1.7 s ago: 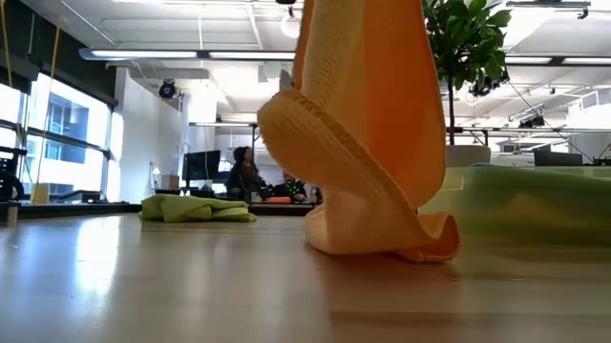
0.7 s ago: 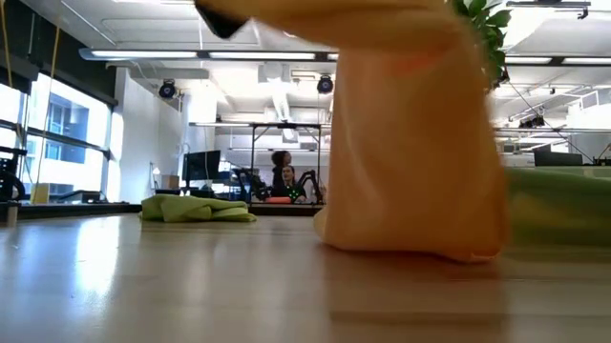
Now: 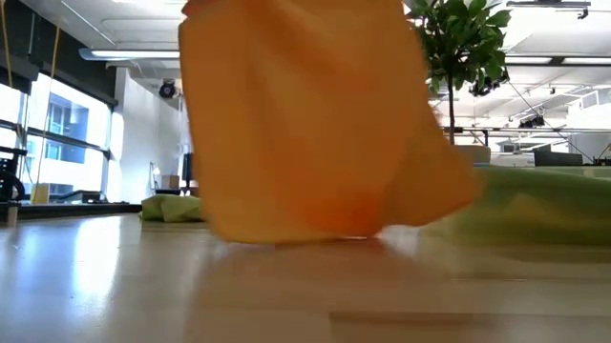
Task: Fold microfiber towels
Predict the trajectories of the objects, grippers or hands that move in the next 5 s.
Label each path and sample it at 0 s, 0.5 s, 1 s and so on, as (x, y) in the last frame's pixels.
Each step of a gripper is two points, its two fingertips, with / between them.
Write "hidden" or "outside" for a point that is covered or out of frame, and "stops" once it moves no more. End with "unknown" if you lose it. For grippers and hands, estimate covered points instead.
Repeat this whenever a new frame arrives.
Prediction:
orange microfiber towel: (310, 119) (286, 126) (267, 135) (264, 155) (261, 178) (255, 203) (258, 208) (241, 216) (244, 225) (244, 229) (241, 229)
robot's left gripper: outside outside (196, 69)/(196, 69) outside (116, 140)/(116, 140) (194, 161)/(194, 161) (196, 171)/(196, 171) (198, 177)/(198, 177) (201, 196)/(200, 197) (200, 176)/(200, 184) (185, 157)/(181, 156)
robot's right gripper: outside (344, 3)/(344, 3) (358, 85)/(358, 85) (537, 44)/(537, 44) (417, 105)/(417, 105) (365, 157)/(365, 157) (366, 170)/(365, 169) (367, 178)/(366, 178) (370, 225)/(368, 223) (376, 222)/(375, 220) (431, 207)/(427, 205)

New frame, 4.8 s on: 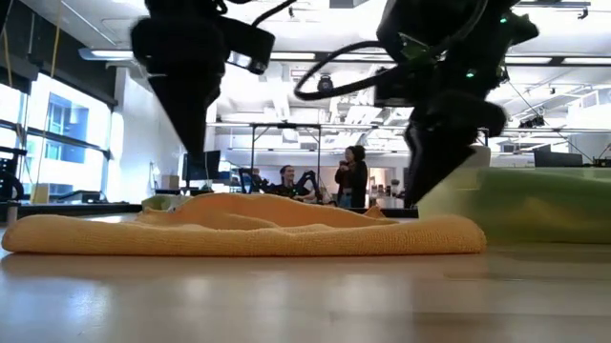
orange microfiber towel: (244, 229) (237, 231) (229, 232) (199, 240) (175, 243) (172, 243) (172, 243) (172, 243) (192, 241) (278, 221) (324, 209)
robot's left gripper: (197, 154)/(196, 155) (177, 167)/(173, 166) (164, 217)/(164, 220) (95, 238)/(94, 237) (91, 219)/(96, 203) (63, 236)/(67, 224) (57, 198)/(59, 177) (119, 83)/(126, 45) outside outside outside
robot's right gripper: (408, 203)/(405, 201) (413, 170)/(411, 171) (403, 155)/(405, 160) (427, 226)/(428, 226) (382, 232)/(383, 228) (351, 157)/(355, 161) (332, 214)/(349, 222) (334, 231)/(345, 235) (346, 242)/(347, 242) (366, 186)/(366, 186) (342, 128)/(342, 128)

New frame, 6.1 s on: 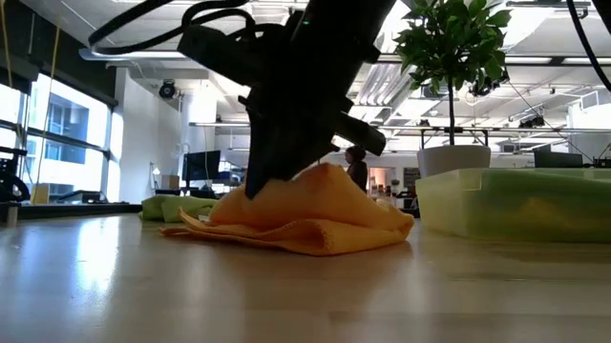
orange microfiber towel: (304, 213) (294, 222) (294, 222) (293, 222) (293, 221) (298, 220) (401, 181) (504, 141) (560, 114) (573, 116) (566, 134)
robot's right gripper: (252, 193)/(254, 193) (251, 133)/(279, 147) (292, 164)/(313, 170) (278, 200)/(295, 207) (271, 230)/(286, 234) (287, 230)/(288, 230) (389, 163)/(389, 163) (479, 90)/(479, 90) (573, 41)/(573, 41) outside (539, 107)/(539, 107)

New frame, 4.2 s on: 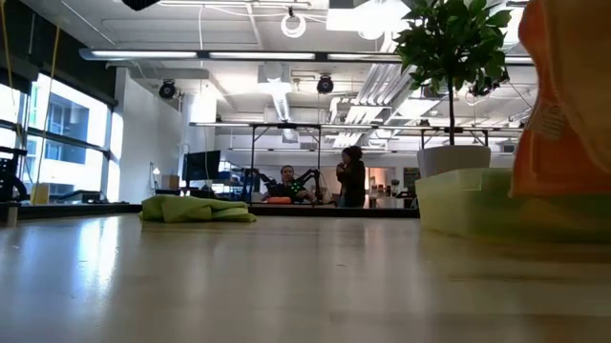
orange microfiber towel: (578, 105) (570, 123) (563, 141) (530, 164) (522, 172) stops
green microfiber towel: (195, 210) (195, 210) (195, 210) (195, 210) (195, 210) (195, 210) (195, 210) (200, 210) (211, 211) (231, 213) (250, 215)
robot's left gripper: outside outside (263, 4)/outside (265, 17)/outside (275, 13)/outside (253, 81)/(258, 74) (207, 180)/(213, 179) (194, 219)/(199, 221) (216, 218)/(220, 220) (286, 206)/(292, 202) (292, 150)/(297, 136)
robot's right gripper: outside (604, 98)/(604, 98) (512, 126)/(512, 126) (471, 148)/(471, 148) (468, 150)/(462, 145) (445, 100)/(452, 102) (422, 88)/(433, 94) (418, 83)/(430, 90) (420, 83)/(431, 91) (405, 57)/(415, 68) (347, 74)/(357, 85)

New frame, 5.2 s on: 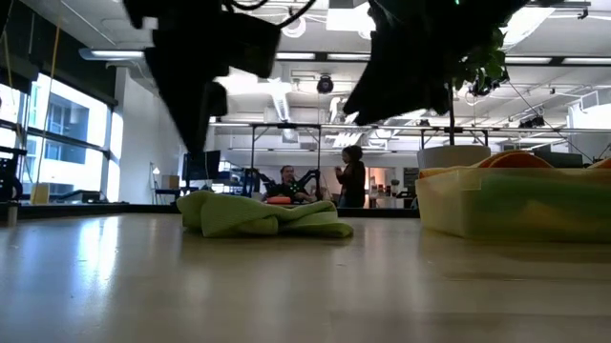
green microfiber towel: (258, 216) (258, 216) (259, 216) (262, 215) (294, 179) (315, 153) (310, 136) (344, 124) (359, 122) (378, 122) (376, 122)
robot's left gripper: (199, 155)/(196, 145) (101, 122)/(84, 108) (131, 101)/(119, 87) (159, 105)/(150, 93) (250, 83)/(239, 73) (318, 49)/(323, 42) (318, 41)/(322, 35) (277, 87)/(275, 86) (317, 49)/(315, 42) (335, 22)/(332, 5) (334, 36)/(334, 21)
robot's right gripper: (345, 111)/(355, 121) (346, 206)/(347, 202) (337, 234)/(338, 229) (338, 220)/(338, 220) (325, 69)/(325, 69) (334, 33)/(334, 33) (340, 39)/(340, 39) outside outside outside outside

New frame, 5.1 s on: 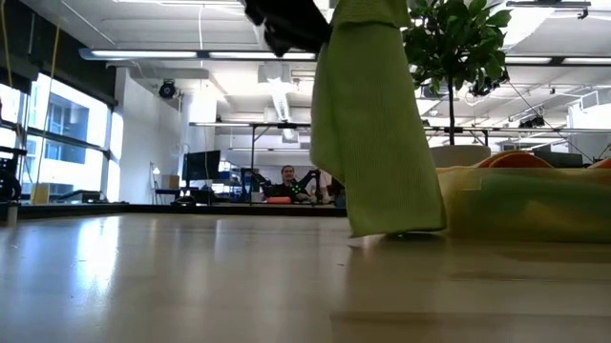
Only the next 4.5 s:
green microfiber towel: (375, 122) (370, 122) (356, 125) (332, 146) (302, 179) (285, 199) stops
robot's left gripper: (330, 53)/(330, 42) (324, 100)/(323, 97) (271, 106)/(271, 106) (219, 87)/(218, 87) (197, 134)/(197, 134) (198, 144)/(198, 144) (207, 142)/(207, 142) (213, 145)/(213, 145) stops
robot's right gripper: outside outside outside (400, 59)/(400, 59) (388, 128)/(390, 138) (380, 161)/(385, 169) (349, 172)/(361, 186) (354, 177)/(365, 193) (349, 154)/(362, 166) (334, 200)/(350, 210)

